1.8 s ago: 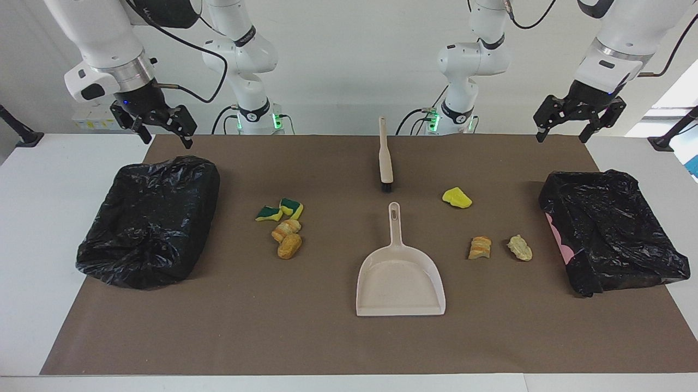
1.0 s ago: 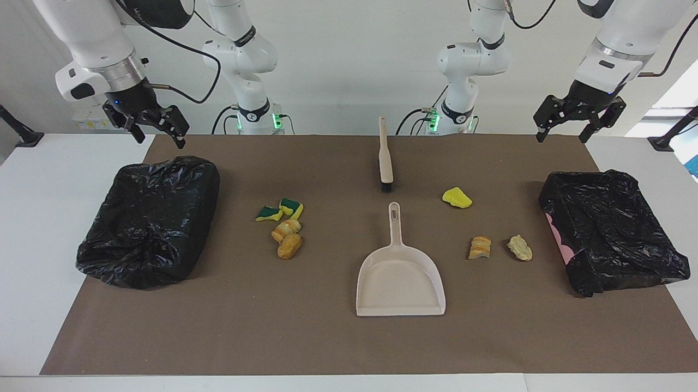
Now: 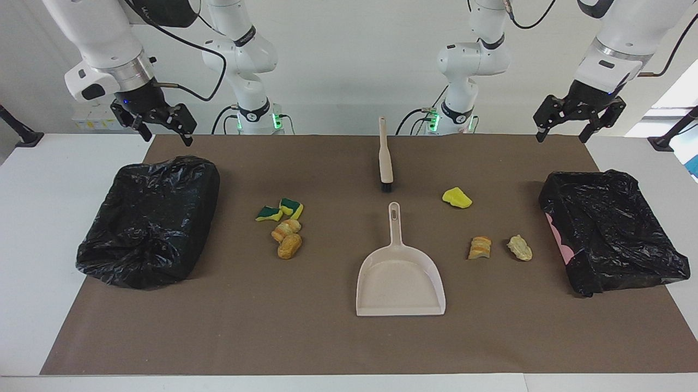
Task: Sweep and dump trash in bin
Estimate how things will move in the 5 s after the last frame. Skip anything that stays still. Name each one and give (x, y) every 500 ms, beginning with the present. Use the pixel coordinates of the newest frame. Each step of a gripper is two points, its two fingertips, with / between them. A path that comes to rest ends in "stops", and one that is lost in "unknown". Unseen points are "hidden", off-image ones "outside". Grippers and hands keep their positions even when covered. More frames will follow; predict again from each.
beige dustpan: (400, 273) (400, 273) (400, 273) (400, 273) (400, 273) (400, 273) (400, 273) (391, 278) (383, 280) (361, 270) (368, 236)
beige hand brush: (385, 158) (385, 158) (385, 158) (385, 158) (385, 158) hidden hidden hidden hidden (410, 169) (506, 211)
robot's left gripper: (542, 139)/(582, 139) (542, 139)/(582, 139) (541, 139)/(581, 140) (493, 133)/(532, 135) (421, 120)/(453, 121) (387, 122)/(414, 124) (377, 136)/(399, 136) (375, 134)/(390, 135) (382, 134)/(389, 134) (423, 155)/(430, 153) (494, 182)/(502, 181)
robot's right gripper: (152, 139)/(190, 143) (166, 150)/(205, 151) (225, 191)/(263, 189) (309, 212)/(344, 209) (351, 223)/(383, 220) (372, 229)/(403, 226) (378, 229)/(400, 226) (380, 232)/(391, 232) (365, 226)/(376, 226) (338, 208)/(348, 205) (328, 202)/(335, 195)

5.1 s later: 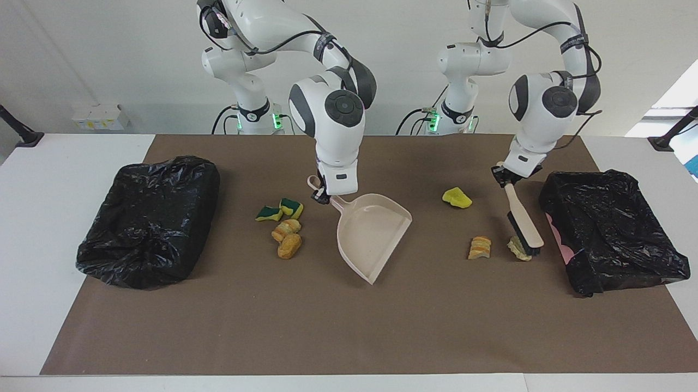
beige dustpan: (369, 231) (365, 214) (361, 214) (362, 218) (362, 218) (360, 217) (367, 210) (373, 205) (373, 203) (371, 204) (365, 207)
beige hand brush: (521, 218) (532, 238) (499, 240) (448, 230) (422, 218) (407, 200) (424, 192) (464, 182) (458, 186) (425, 189) (402, 194)
yellow sponge piece: (457, 197) (457, 197) (457, 197) (457, 197) (457, 197) (457, 197) (457, 197) (457, 197) (446, 203) (415, 207) (393, 214)
striped croissant piece: (480, 248) (479, 248) (470, 247) (420, 235) (389, 226) (361, 215) (367, 206) (373, 201) (372, 200) (370, 202) (368, 205)
pale bread piece: (520, 248) (517, 248) (488, 243) (436, 233) (406, 222) (381, 207) (387, 197) (392, 193) (392, 192) (389, 192) (384, 196)
robot's left gripper: (503, 186)/(511, 185) (518, 207)/(526, 206) (500, 208)/(508, 210) (446, 199)/(453, 202) (406, 179)/(413, 182) (405, 169)/(413, 170) (413, 161)/(420, 158) (447, 151)/(454, 148) (438, 160)/(444, 157) (412, 164)/(419, 163) (391, 165)/(398, 165)
robot's right gripper: (326, 201)/(332, 194) (322, 201)/(324, 192) (320, 204)/(322, 195) (322, 209)/(323, 200) (318, 211)/(320, 202) (317, 212)/(318, 203) (331, 205)/(330, 197) (335, 203)/(334, 195) (333, 202)/(332, 194) (331, 203)/(330, 195) (326, 205)/(326, 197)

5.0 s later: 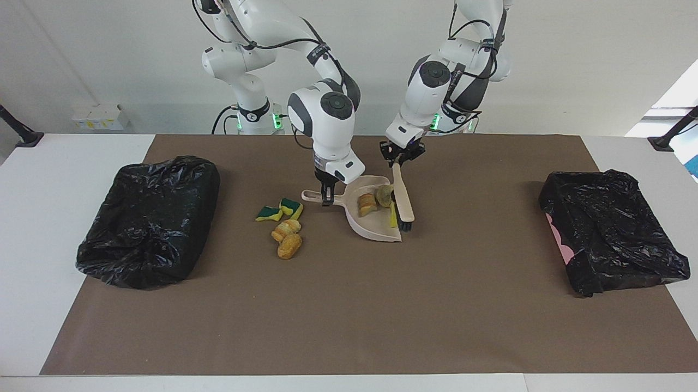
beige dustpan: (365, 207) (362, 208) (357, 208) (351, 206) (343, 205) (346, 204) (351, 203) (353, 203) (347, 209) (325, 204) (267, 195)
beige hand brush: (401, 194) (391, 205) (401, 202) (406, 200) (408, 200) (413, 203) (411, 200) (387, 192) (387, 186) (387, 172) (381, 155)
yellow sponge piece: (393, 215) (380, 223) (393, 223) (394, 223) (395, 223) (397, 222) (395, 221) (370, 220) (357, 225) (336, 221) (279, 212)
striped croissant piece: (368, 205) (364, 206) (360, 205) (353, 203) (345, 201) (348, 200) (352, 200) (351, 200) (343, 205) (323, 199) (265, 191)
pale bread piece: (384, 196) (380, 196) (385, 196) (391, 199) (389, 206) (390, 206) (390, 206) (372, 201) (362, 205) (342, 199) (287, 189)
robot's left gripper: (391, 165)/(398, 165) (379, 175)/(387, 175) (389, 171)/(397, 171) (393, 169)/(401, 169) (395, 170)/(402, 169) (400, 171)/(407, 170) (405, 170)/(413, 170) (382, 162)/(389, 163) (378, 159)/(385, 160) (379, 147)/(386, 146) (372, 123)/(379, 123)
robot's right gripper: (326, 205)/(326, 197) (322, 206)/(322, 198) (313, 204)/(314, 195) (305, 203)/(306, 194) (297, 201)/(299, 192) (302, 201)/(303, 192) (311, 198)/(311, 190) (311, 199)/(312, 191) (303, 203)/(305, 195) (286, 201)/(288, 192) (222, 195)/(224, 186)

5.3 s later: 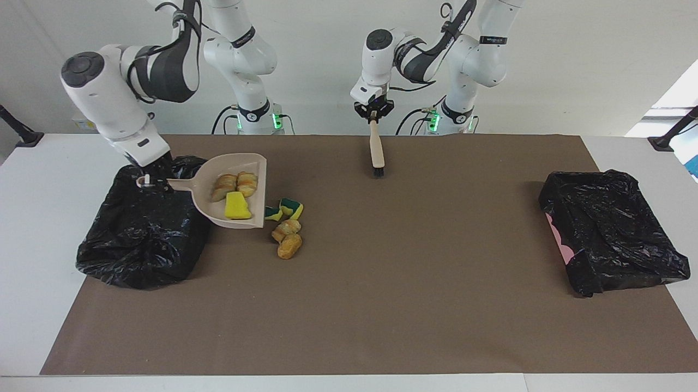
beige dustpan: (225, 189) (151, 189) (111, 189) (84, 186) (80, 174) (127, 178) (199, 200) (258, 226) (299, 243) (329, 248) (367, 258)
yellow sponge piece: (237, 206) (163, 207) (131, 209) (114, 213) (121, 223) stops
striped croissant piece: (224, 186) (154, 186) (136, 191) (130, 197) stops
pale bread piece: (246, 184) (178, 187) (161, 192) (157, 197) stops
robot's left gripper: (368, 122)/(375, 122) (365, 122)/(374, 121) (360, 127)/(384, 126) (381, 155)/(410, 158) (446, 162)/(483, 166) (525, 129)/(568, 131) (538, 120)/(580, 123) (542, 115)/(584, 117) stops
robot's right gripper: (170, 192)/(172, 182) (93, 183)/(97, 174) (33, 167)/(40, 158) (19, 161)/(26, 152) (1, 135)/(8, 125) (65, 153)/(71, 143) (144, 179)/(150, 170) (211, 196)/(220, 189) (268, 198)/(278, 194) (315, 200)/(325, 199) (364, 213)/(374, 213)

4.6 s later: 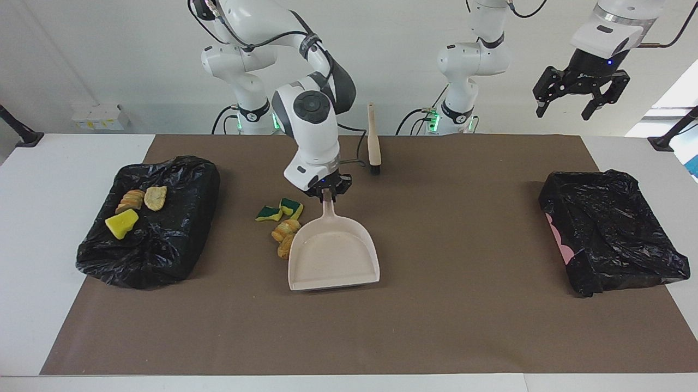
beige dustpan: (333, 248) (372, 260) (373, 261) (373, 261) (373, 261) (373, 261) (373, 261) (370, 262) (368, 261) (374, 253) (375, 239)
beige hand brush: (374, 143) (374, 143) (374, 143) (374, 143) (374, 143) (374, 143) (374, 143) (372, 144) (360, 150) (323, 166) (272, 189)
robot's left gripper: (542, 114)/(585, 116) (541, 114)/(583, 116) (539, 115)/(582, 117) (508, 138)/(549, 143) (442, 175)/(481, 182) (384, 202)/(417, 209) (368, 219)/(399, 224) (357, 216)/(385, 221) (368, 220)/(378, 222) (391, 206)/(401, 210) (400, 201)/(408, 207)
robot's right gripper: (321, 201)/(331, 200) (366, 215)/(376, 215) (346, 210)/(376, 211) (341, 161)/(371, 161) (349, 135)/(376, 134) (359, 125)/(384, 125) (362, 125)/(381, 124) (367, 127)/(375, 127) (359, 130)/(366, 130) (332, 140)/(339, 141) (282, 162)/(289, 164)

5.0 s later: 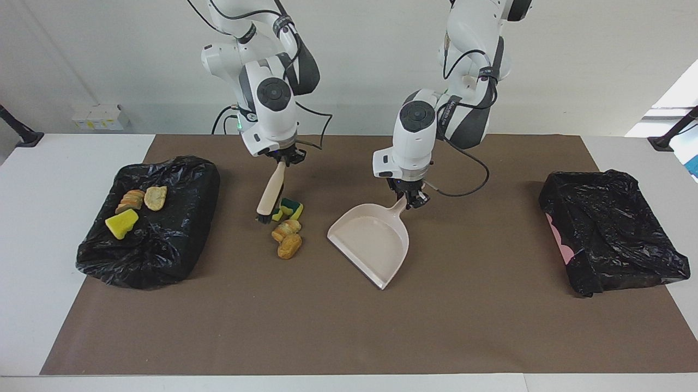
beige dustpan: (375, 238) (370, 224) (363, 215) (360, 211) (365, 214) (369, 218) (374, 223) (375, 223) (376, 224) (377, 224) (387, 225)
beige hand brush: (272, 189) (244, 199) (269, 205) (301, 208) (326, 205) (304, 212) (277, 235) (306, 232) (330, 214) (339, 194) (321, 198)
green and yellow sponge piece: (268, 215) (268, 215) (289, 215) (320, 213) (358, 212) (368, 220) (374, 224) (376, 223) (381, 222) (383, 221) (392, 223)
green and yellow sponge piece: (291, 208) (291, 208) (304, 205) (326, 201) (352, 199) (353, 209) (358, 213) (359, 213) (362, 213) (363, 213) (372, 213)
small golden croissant: (286, 229) (286, 229) (296, 229) (320, 229) (355, 232) (362, 238) (369, 242) (372, 241) (379, 241) (383, 241) (391, 242)
brown bread roll: (289, 246) (289, 246) (298, 249) (304, 251) (305, 252) (305, 252) (307, 251) (325, 247) (350, 241) (362, 237) (369, 235)
robot's left gripper: (400, 201)/(408, 207) (402, 195)/(408, 202) (393, 185)/(397, 193) (393, 186)/(398, 194) (398, 190)/(403, 197) (405, 195)/(410, 202) (408, 197)/(414, 204) (409, 197)/(414, 205) (410, 198)/(416, 205) (411, 199)/(417, 206) (420, 202)/(425, 210)
robot's right gripper: (281, 162)/(289, 164) (252, 172)/(259, 173) (265, 180)/(272, 181) (302, 183)/(309, 183) (334, 174)/(341, 173) (296, 182)/(304, 182) (269, 205)/(277, 204) (311, 204)/(319, 202) (324, 194)/(331, 191) (315, 170)/(322, 166) (303, 173)/(311, 170)

